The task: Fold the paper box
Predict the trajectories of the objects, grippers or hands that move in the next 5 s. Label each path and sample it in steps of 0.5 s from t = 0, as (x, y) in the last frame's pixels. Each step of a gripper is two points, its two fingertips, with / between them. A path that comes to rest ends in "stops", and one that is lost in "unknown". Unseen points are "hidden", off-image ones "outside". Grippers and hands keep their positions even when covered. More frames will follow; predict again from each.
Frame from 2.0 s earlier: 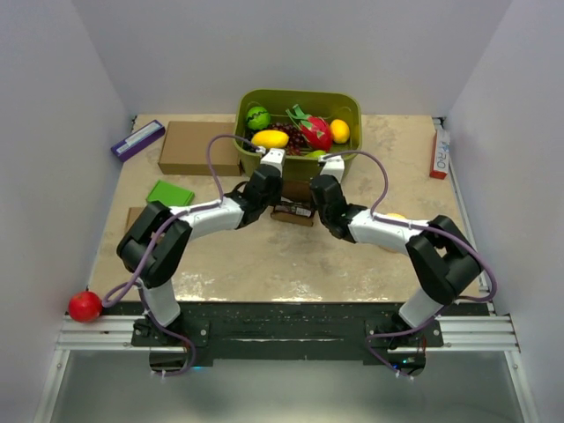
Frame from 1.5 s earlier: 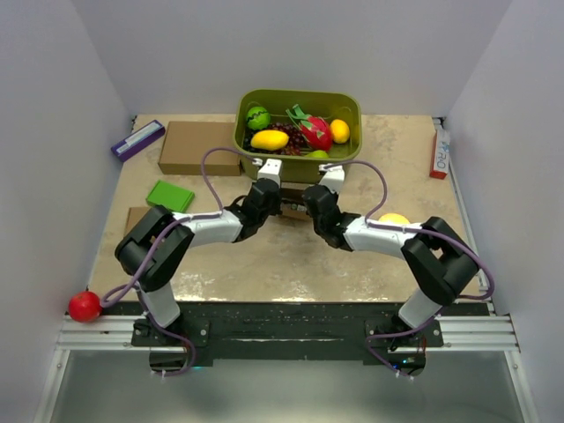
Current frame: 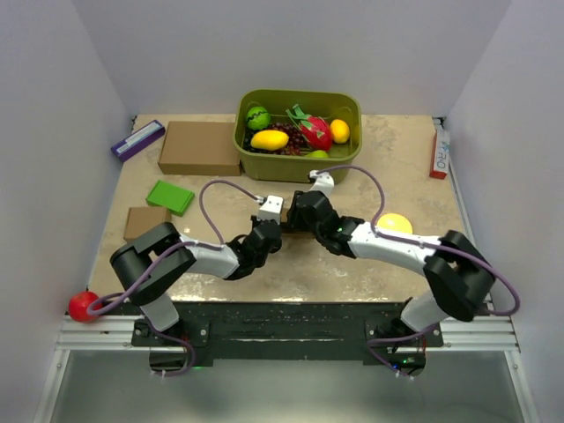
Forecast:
robot's left gripper: (273, 223)/(273, 223) (257, 227)/(274, 232) (249, 231)/(273, 240) (254, 220)/(276, 225) (257, 212)/(278, 215) (259, 214)/(280, 216) (261, 214)/(281, 216) (266, 220)/(285, 221) (279, 225)/(293, 224) (294, 219)/(299, 218) (284, 226)/(288, 224)
robot's right gripper: (289, 213)/(301, 214) (283, 215)/(293, 216) (282, 217)/(291, 218) (283, 216)/(303, 218) (318, 229)/(337, 234) (316, 228)/(326, 231) (322, 227)/(322, 227) (326, 227)/(326, 227) (326, 227)/(326, 227) (327, 226)/(339, 230) (289, 238)/(314, 225)

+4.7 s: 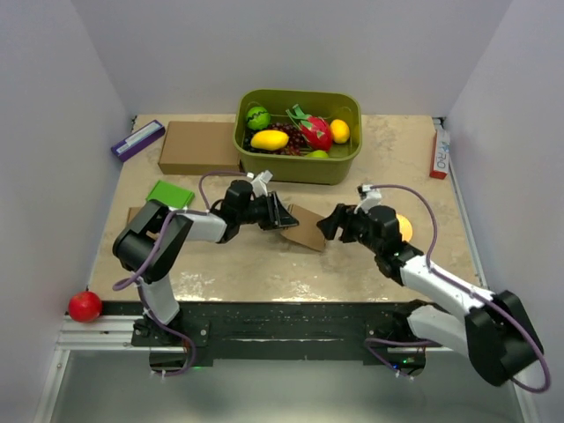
small brown paper box: (305, 227) (284, 232) hidden hidden hidden (293, 242) stops
robot's left gripper: (293, 223)/(297, 221) (275, 230)/(278, 227) (269, 238)/(271, 234) (264, 234)/(271, 224) (225, 204)/(241, 201) (218, 206)/(236, 206) (229, 210)/(247, 215) (250, 210)/(267, 220) (256, 215)/(272, 227) (257, 217)/(271, 227) (261, 217)/(272, 225)
robot's right gripper: (317, 223)/(336, 222) (272, 258)/(296, 239) (275, 249)/(296, 235) (284, 245)/(289, 240) (298, 231)/(302, 225) (295, 252)/(298, 246) (288, 246)/(303, 223) (306, 244)/(330, 234) (296, 246)/(321, 230) (291, 250)/(306, 232) (294, 244)/(299, 238)

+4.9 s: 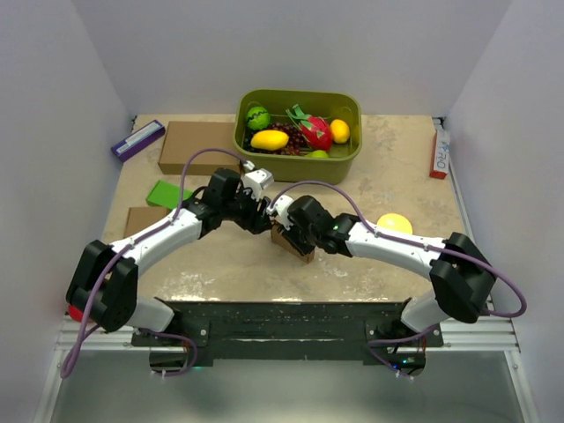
robot's left gripper: (261, 218)/(272, 226) (266, 217)/(273, 223) (269, 222)/(272, 224) (271, 223)/(272, 223) (271, 222)/(271, 222) (270, 222)/(270, 222) (271, 225)/(271, 225) stops
robot's right gripper: (294, 244)/(299, 238) (292, 245)/(296, 238) (292, 245)/(296, 238) (292, 245)/(296, 238) (291, 244)/(296, 238) (291, 243)/(296, 237) (294, 249)/(308, 234) (303, 242)/(323, 235) (309, 247)/(317, 246) (313, 245)/(319, 244) (314, 243)/(318, 242)

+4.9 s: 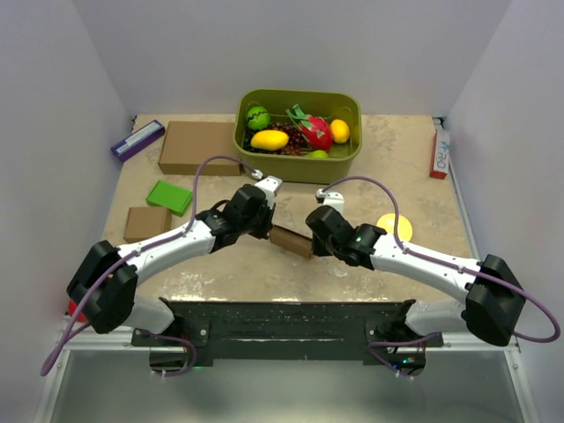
robot's right gripper: (313, 243)/(318, 243) (313, 241)/(320, 241) (315, 240)/(318, 240) (316, 240)/(316, 240) (314, 240)/(314, 240) (314, 237)/(315, 237) (314, 236)/(314, 236) (313, 236)/(314, 236) (312, 239)/(313, 239) (309, 244)/(317, 245) (313, 233)/(330, 236)

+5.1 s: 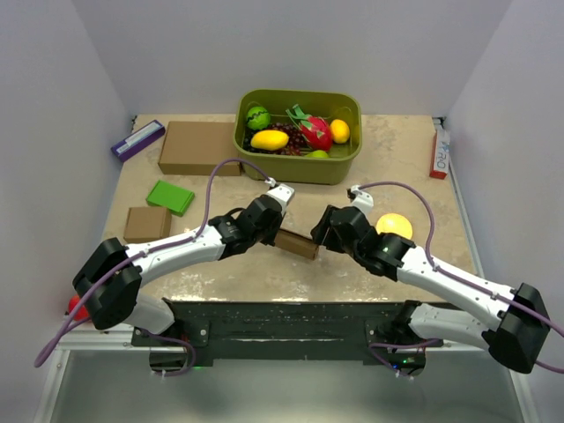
robot's left gripper: (274, 230)/(274, 230) (274, 230)/(274, 230) (274, 230)/(274, 230) (274, 230)/(274, 230) (274, 230)/(274, 230) (274, 230)/(274, 230) (272, 232)/(273, 232) (266, 234)/(279, 242) (260, 227)/(280, 236) (260, 226)/(278, 228) (260, 230)/(275, 231)
robot's right gripper: (312, 231)/(329, 236) (308, 234)/(323, 239) (308, 236)/(322, 241) (308, 232)/(325, 240) (309, 235)/(325, 244) (309, 235)/(322, 243) (311, 236)/(319, 241) stops

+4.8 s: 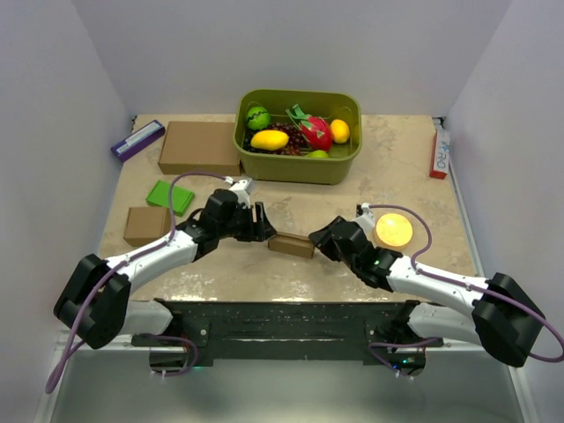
robot's left gripper: (260, 231)/(275, 232) (258, 226)/(273, 225) (263, 232)/(272, 232) (267, 236)/(271, 236) (267, 238)/(270, 238) (270, 237)/(272, 237) stops
robot's right gripper: (311, 236)/(317, 240) (311, 236)/(317, 240) (311, 235)/(317, 240) (311, 236)/(318, 241) (314, 241)/(320, 245) (317, 236)/(327, 244) (312, 254)/(320, 262) (313, 253)/(321, 261) (315, 256)/(323, 264) (314, 256)/(318, 261) (312, 260)/(313, 260)

